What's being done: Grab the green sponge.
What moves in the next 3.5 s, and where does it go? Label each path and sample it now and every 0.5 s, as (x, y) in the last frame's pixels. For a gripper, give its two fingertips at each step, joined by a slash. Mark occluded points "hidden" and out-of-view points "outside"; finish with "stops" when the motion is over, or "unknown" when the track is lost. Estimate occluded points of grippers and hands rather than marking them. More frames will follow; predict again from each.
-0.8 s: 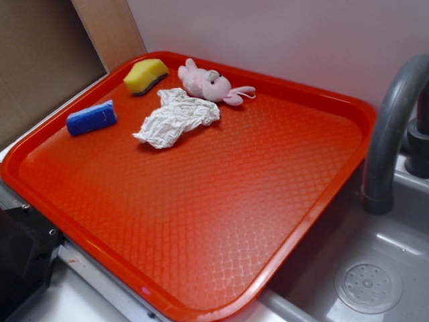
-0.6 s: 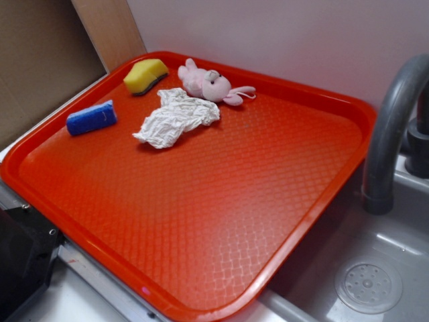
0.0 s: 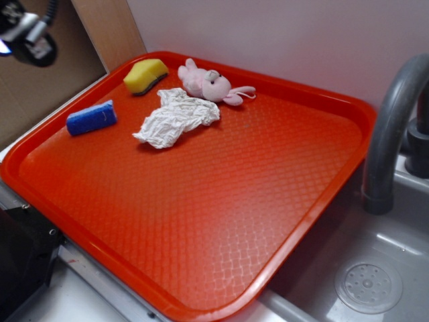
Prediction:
yellow sponge with green scouring pad: (145, 76) (145, 76) (145, 76) (145, 76) (144, 76) (139, 72) (117, 48) (96, 24)
robot's right gripper: (13, 27)/(46, 34) (75, 42)/(111, 49) (100, 35)/(140, 36) (122, 45)/(160, 44) (124, 64)/(161, 67) (129, 65)/(159, 69) (122, 46)/(144, 55) (96, 11)/(115, 16)

